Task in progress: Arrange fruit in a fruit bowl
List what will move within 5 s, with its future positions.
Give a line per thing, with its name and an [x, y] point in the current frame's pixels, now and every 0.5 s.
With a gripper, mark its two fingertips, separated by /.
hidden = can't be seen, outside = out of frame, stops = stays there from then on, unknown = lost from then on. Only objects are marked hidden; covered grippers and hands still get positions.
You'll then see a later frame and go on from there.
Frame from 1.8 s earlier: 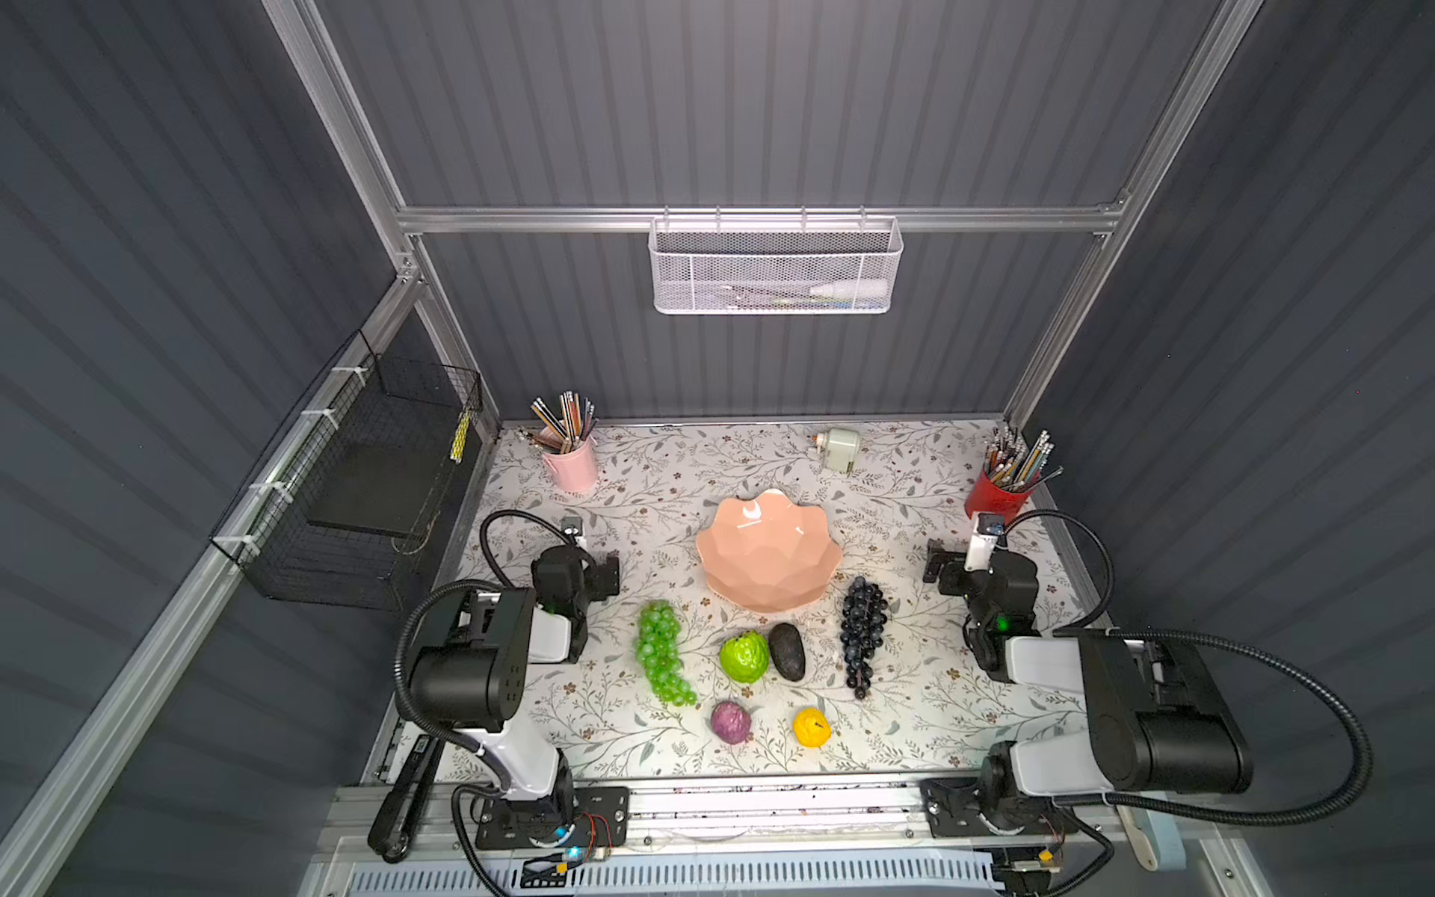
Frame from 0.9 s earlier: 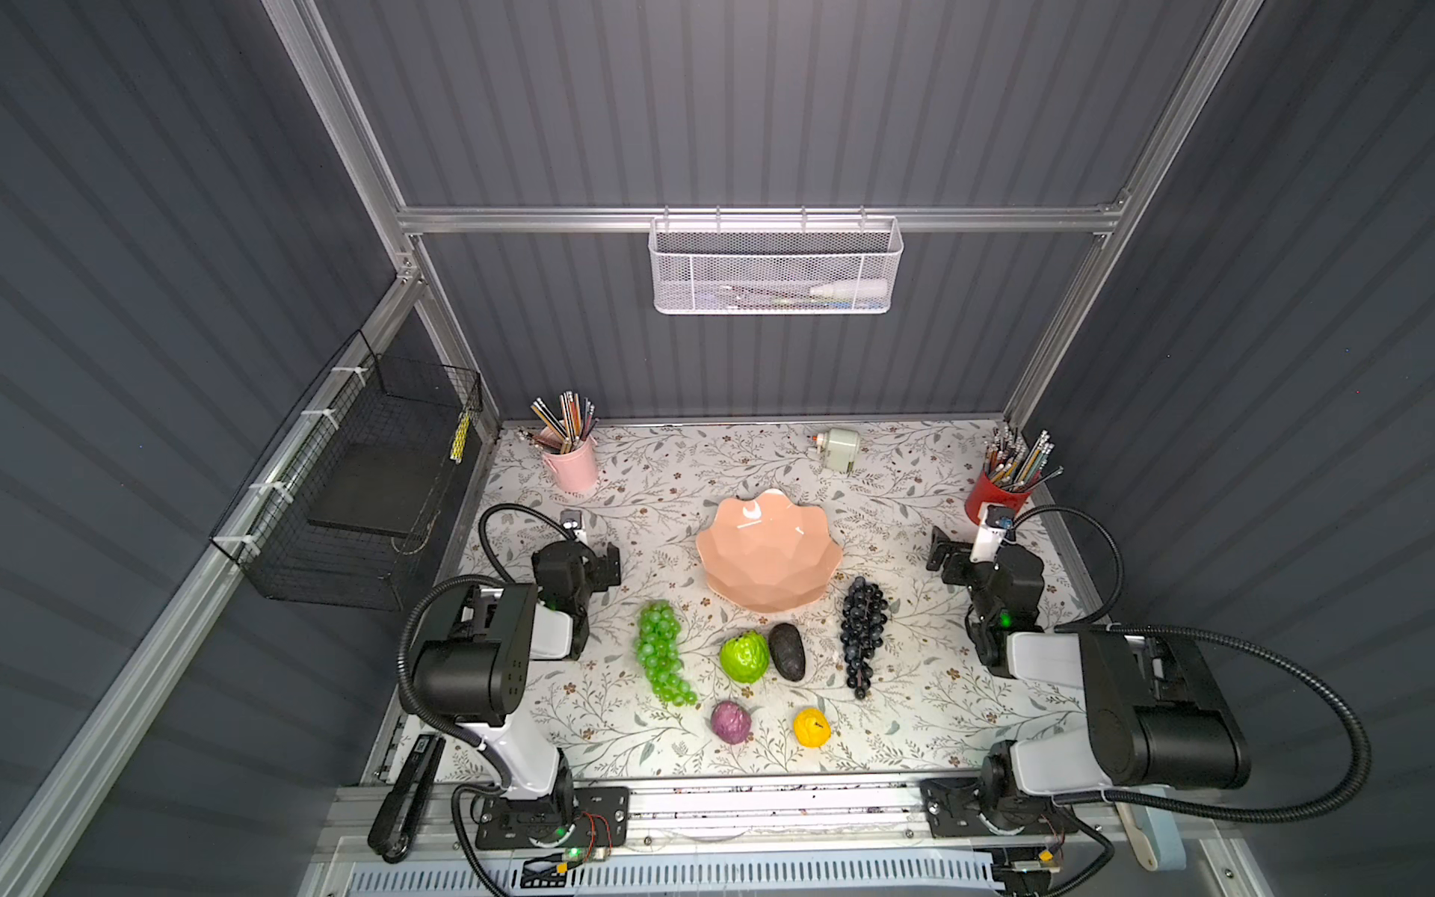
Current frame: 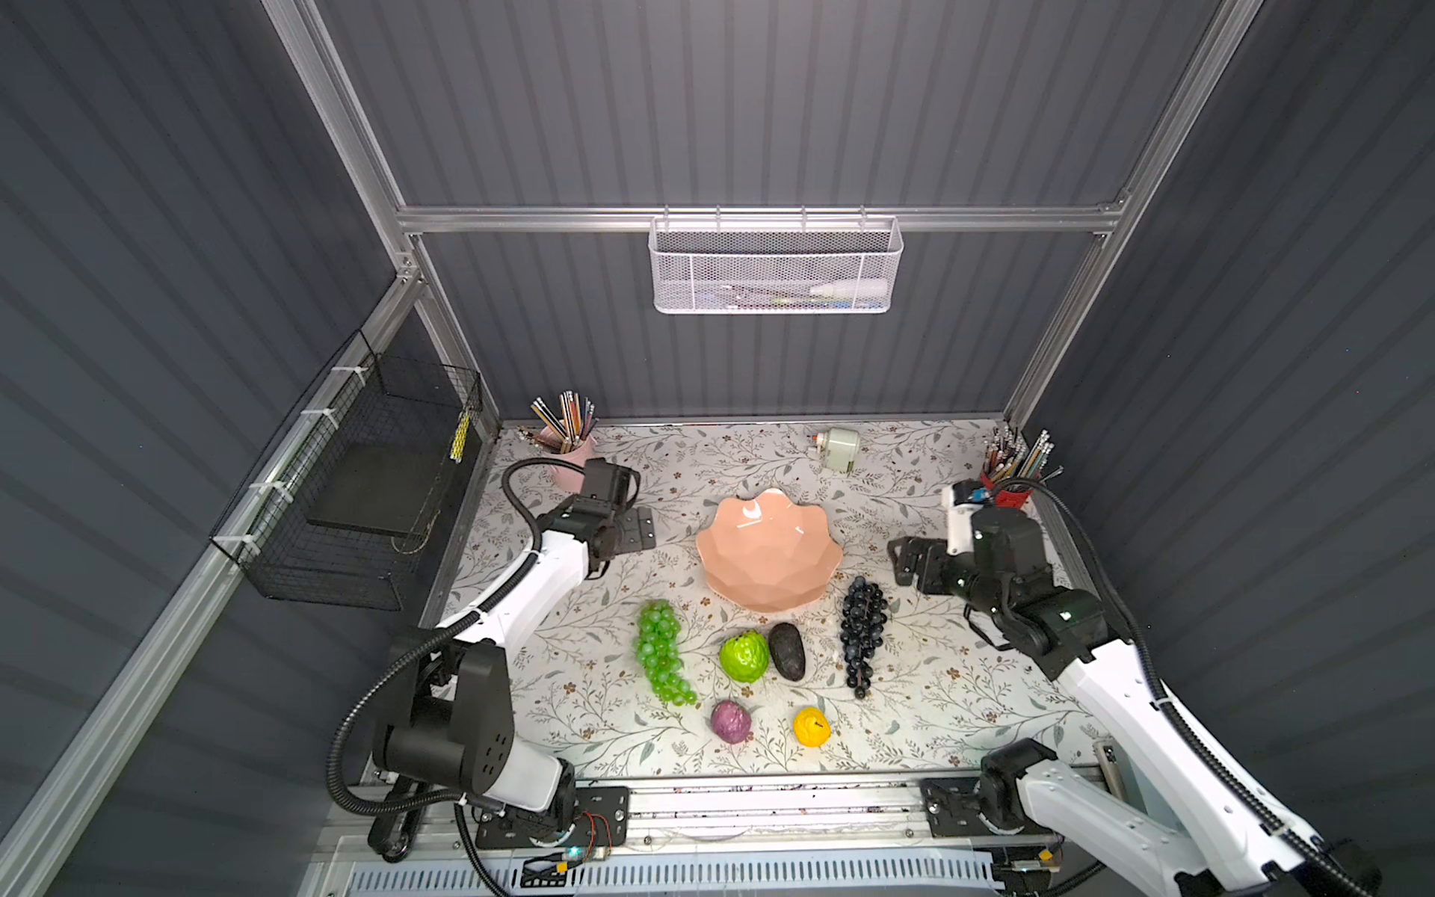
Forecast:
dark avocado: [787, 650] [787, 650] [787, 650] [788, 649] [794, 647] [810, 636] [801, 598] [792, 560] [784, 530] [780, 537] [779, 542]
robot's left gripper: [585, 537]/[640, 528] [678, 573]/[732, 575] [705, 629]/[758, 641] [694, 626]/[750, 636] [688, 623]/[744, 633] [686, 613]/[743, 622] [685, 614]/[742, 621] [681, 616]/[739, 622] [681, 616]/[740, 622] [693, 608]/[753, 615] [696, 619]/[756, 627]
robot's right gripper: [893, 543]/[945, 545] [809, 651]/[849, 640] [773, 645]/[806, 636] [770, 645]/[801, 636] [775, 648]/[799, 639] [809, 635]/[834, 628] [798, 542]/[822, 537] [775, 526]/[797, 519] [771, 532]/[792, 525] [765, 537]/[790, 529] [759, 528]/[794, 515]

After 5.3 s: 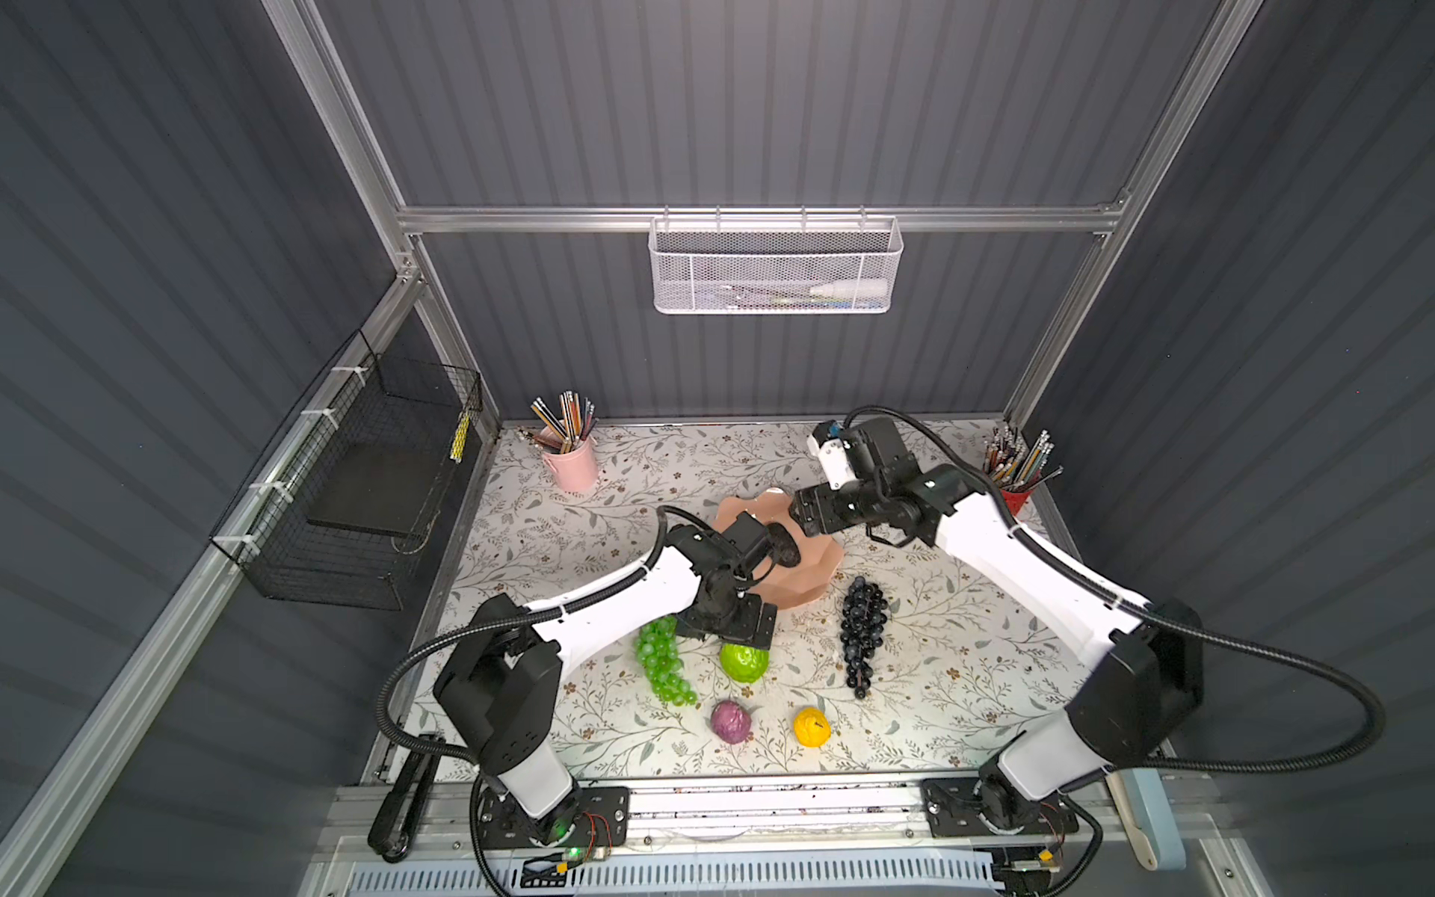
green apple: [744, 657] [744, 657] [741, 650] [746, 600] [745, 540] stops
robot's left gripper: [708, 636]/[766, 645] [715, 655]/[770, 668] [720, 658]/[762, 667] [731, 579]/[774, 579] [731, 548]/[770, 550] [734, 545]/[771, 548] [732, 538]/[782, 541] [716, 520]/[770, 521] [678, 575]/[734, 571] stops
robot's right gripper: [791, 510]/[831, 495] [823, 552]/[866, 543] [819, 548]/[861, 539] [815, 550]/[855, 542] [819, 555]/[859, 545] [820, 558]/[861, 548] [825, 566]/[866, 556] [814, 611]/[854, 595] [797, 711]/[836, 686] [787, 726]/[818, 705] [789, 731]/[814, 713]

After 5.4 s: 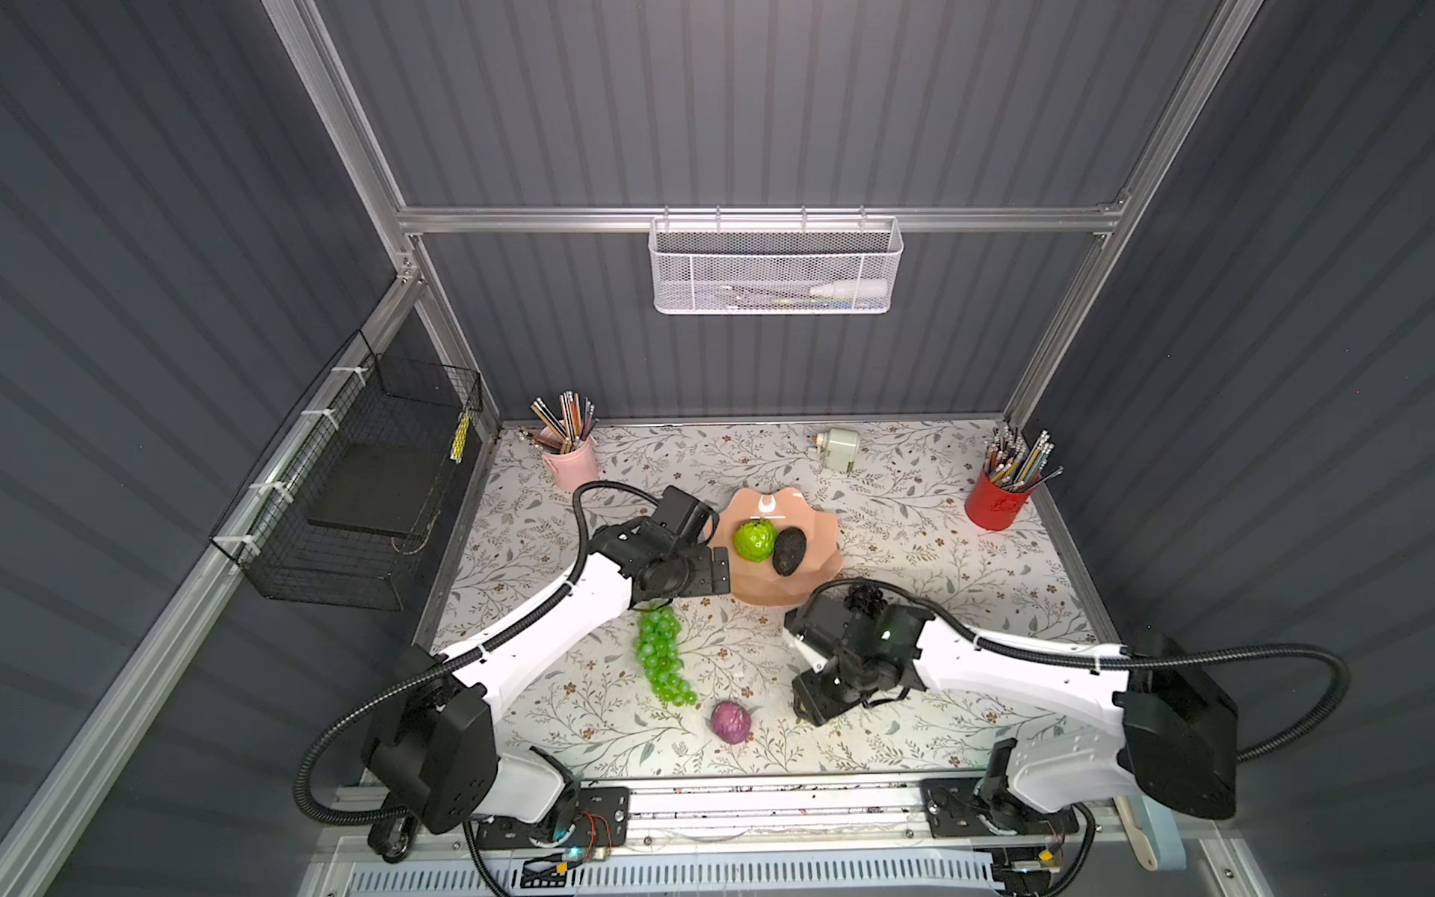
round purple fruit: [731, 722] [731, 722] [731, 722] [731, 722] [731, 722] [731, 722] [731, 722] [731, 723] [737, 704] [752, 617] [755, 595]
robot's left gripper: [668, 581]/[724, 575] [656, 583]/[713, 579] [645, 584]/[705, 578] [644, 585]/[704, 580] [648, 589]/[708, 586] [702, 651]/[761, 662] [716, 706]/[768, 723] [708, 717]/[753, 731] [717, 720]/[750, 730] [748, 586]/[780, 587] [744, 573]/[772, 574]
robot's right gripper: [795, 707]/[817, 693] [795, 561]/[818, 555] [779, 565]/[800, 558] [781, 570]/[804, 560] [773, 566]/[805, 552] [791, 538]/[829, 522] [821, 566]/[860, 555] [816, 564]/[854, 554] [816, 564]/[854, 554] [822, 561]/[859, 551] [860, 570]/[897, 568]

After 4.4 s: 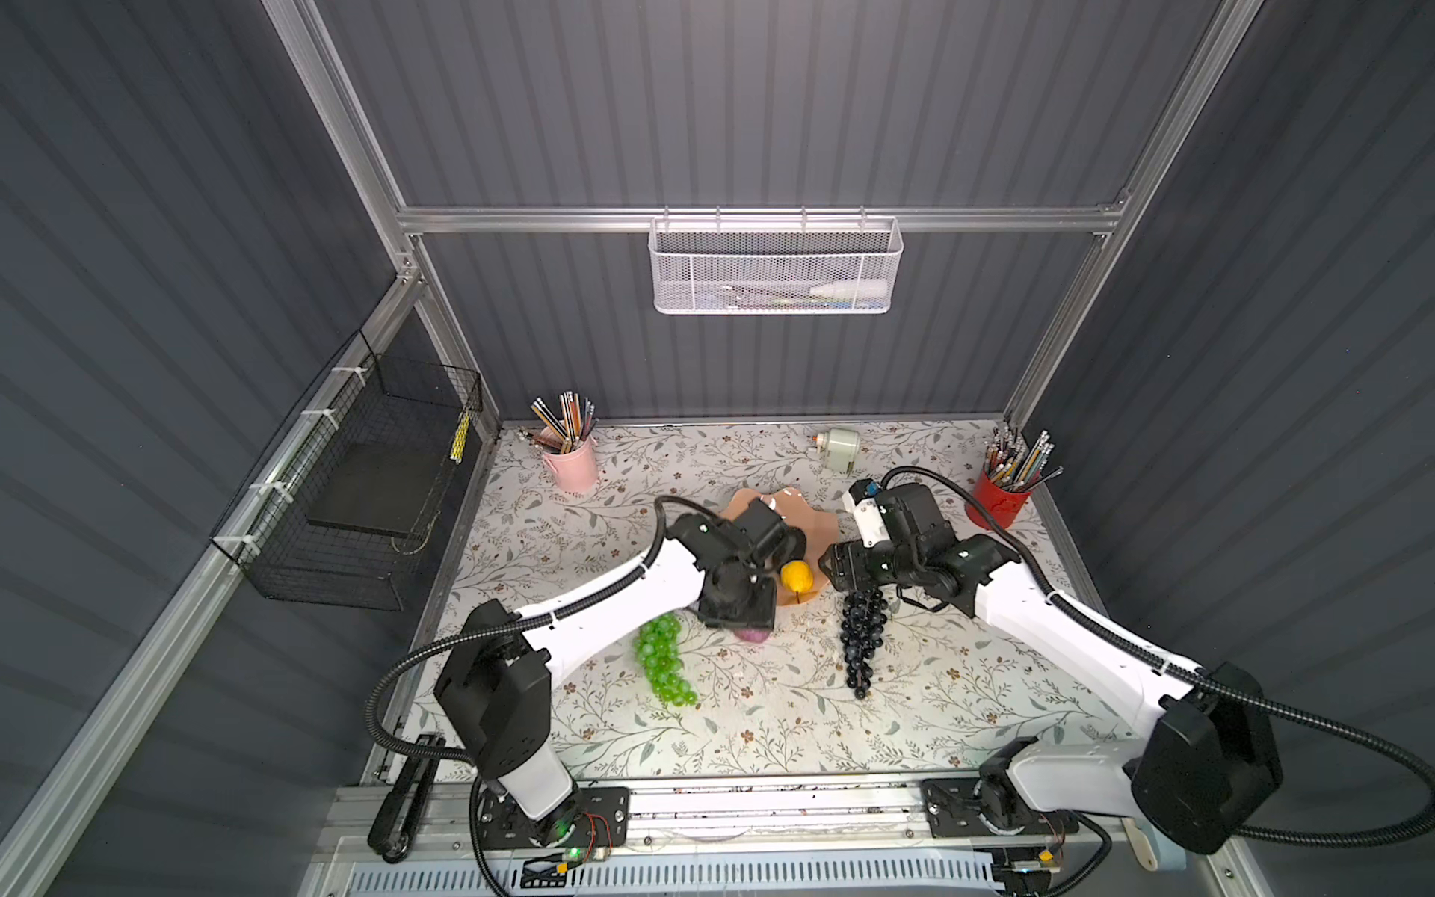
round purple fruit: [751, 621] [755, 600] [758, 578] [761, 565] stops
robot's left gripper: [738, 625]/[770, 626] [743, 573]/[771, 574] [750, 568]/[777, 568] [744, 551]/[787, 551] [722, 543]/[771, 544] [716, 552]/[765, 553] [704, 558]/[755, 560] [701, 563]/[752, 565] stops
robot's right gripper: [821, 560]/[858, 551] [854, 564]/[891, 559] [861, 580]/[898, 579] [872, 576]/[901, 578] [875, 578]/[896, 585] [859, 567]/[881, 575] [848, 573]/[862, 577] [861, 571]/[865, 572] [879, 569]/[894, 574] [856, 572]/[875, 580] [838, 578]/[855, 584]

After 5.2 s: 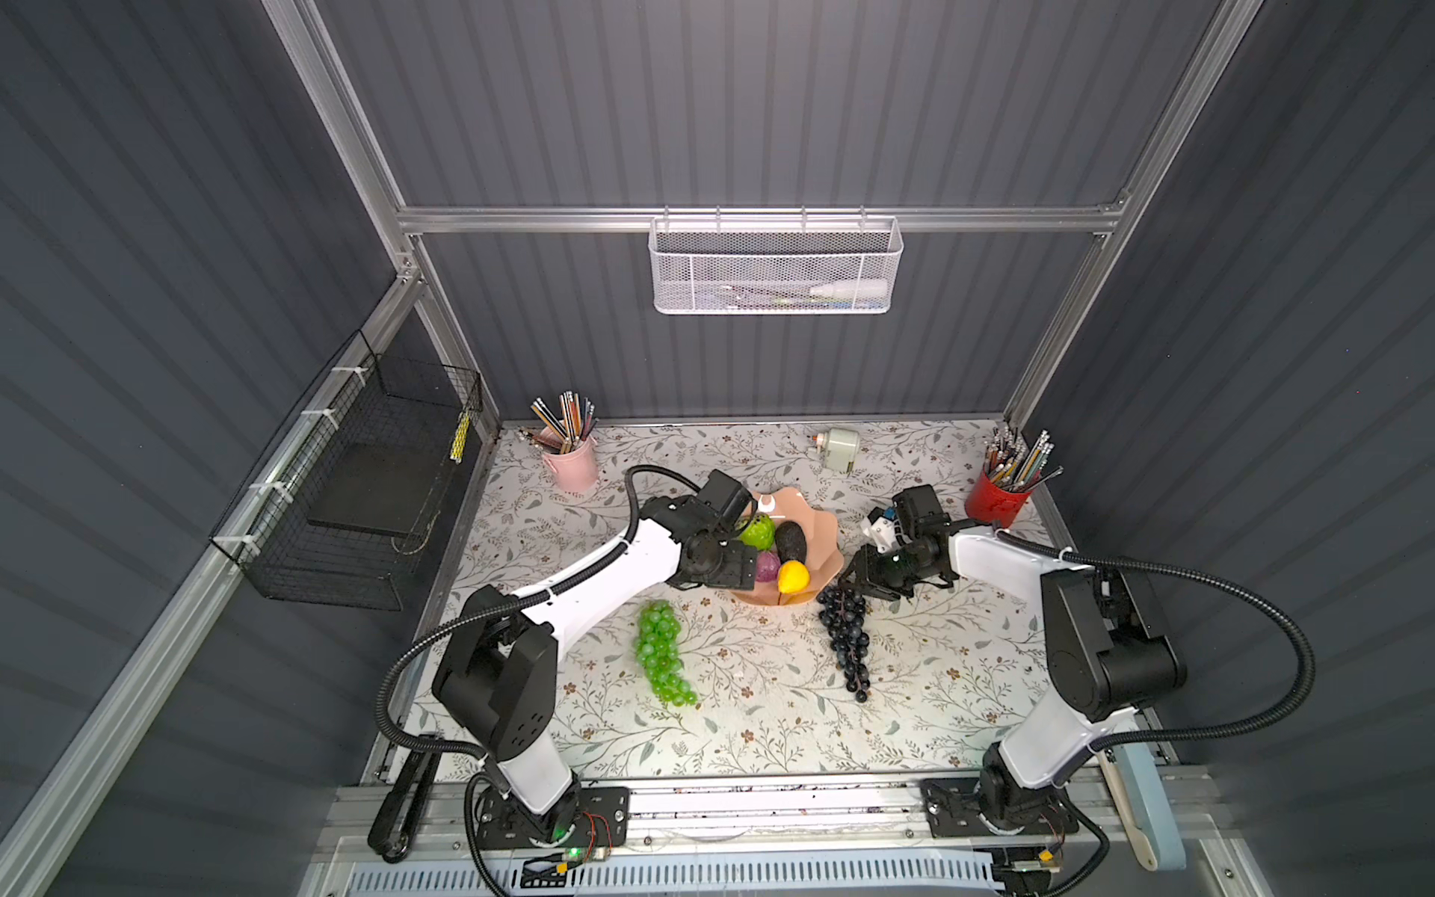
robot's right gripper: [840, 579]/[854, 583] [856, 594]/[867, 596] [848, 569]/[866, 572] [861, 601]/[880, 605] [862, 597]/[865, 598] [874, 593]/[874, 593] [880, 591]/[881, 591] [881, 593]/[883, 593] [892, 575]/[892, 575] [896, 557]/[896, 557] [899, 510]/[899, 510]

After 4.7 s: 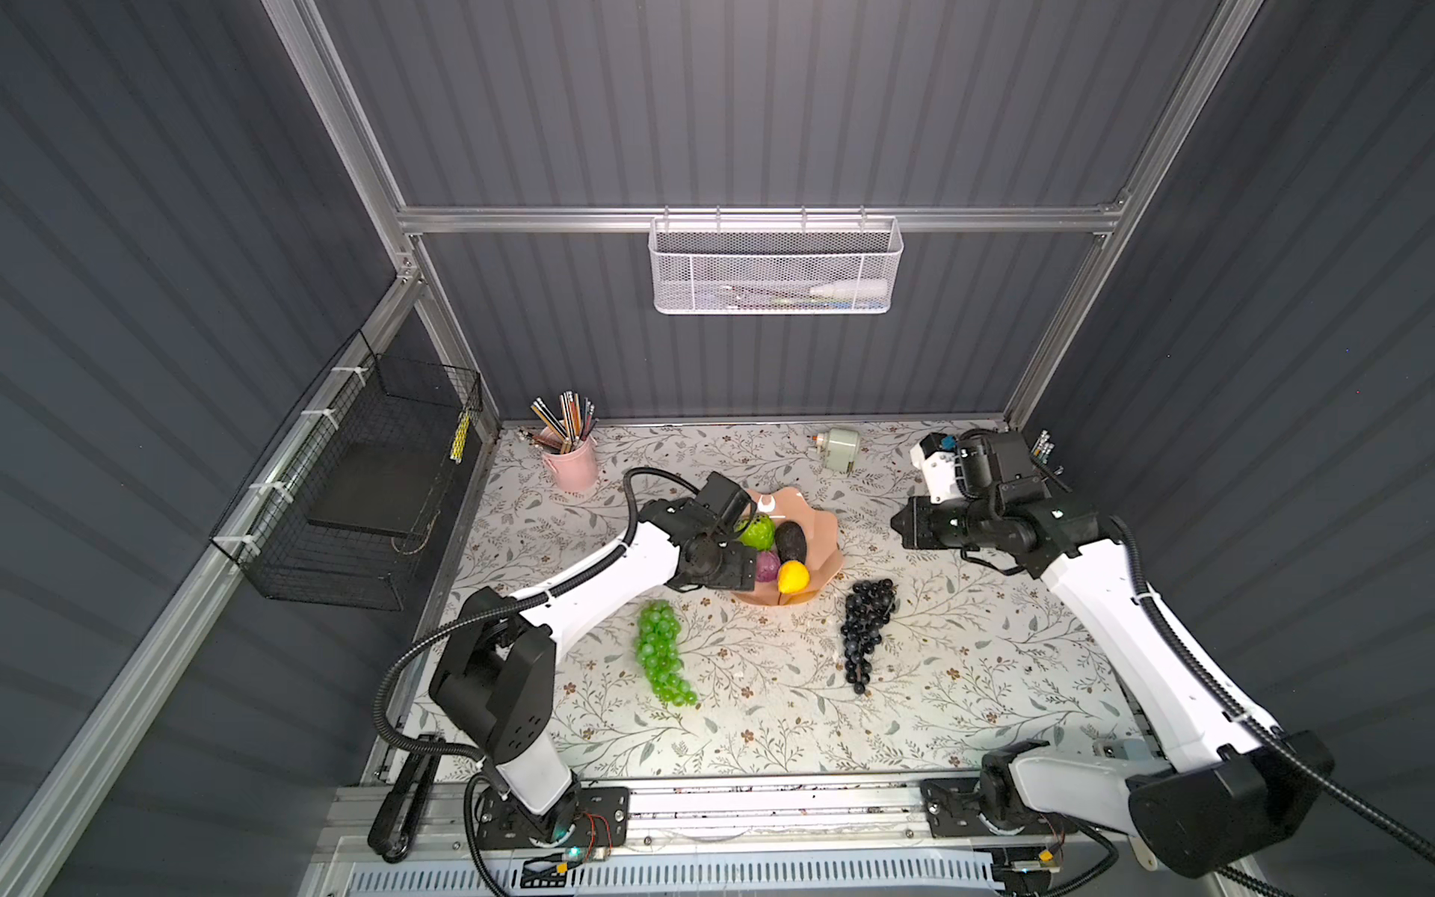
bunch of black grapes: [865, 628] [865, 628] [865, 628] [865, 628] [866, 627] [884, 591] [879, 531] [841, 523] [833, 518] [824, 514] [817, 525]
robot's left gripper: [696, 575]/[747, 577] [684, 579]/[736, 579] [683, 581]/[735, 581] [683, 585]/[735, 585] [686, 586]/[738, 586] [689, 581]/[741, 580] [685, 572]/[737, 571] [669, 577]/[723, 575] stops
robot's right gripper: [894, 521]/[894, 521] [900, 548]/[917, 550] [880, 579]/[902, 586] [881, 592]/[897, 598] [889, 594]/[889, 594] [898, 566]/[898, 566] [895, 502]/[895, 502] [853, 498]/[853, 498] [833, 504]/[833, 504] [832, 488]/[832, 488] [828, 501]/[829, 501]

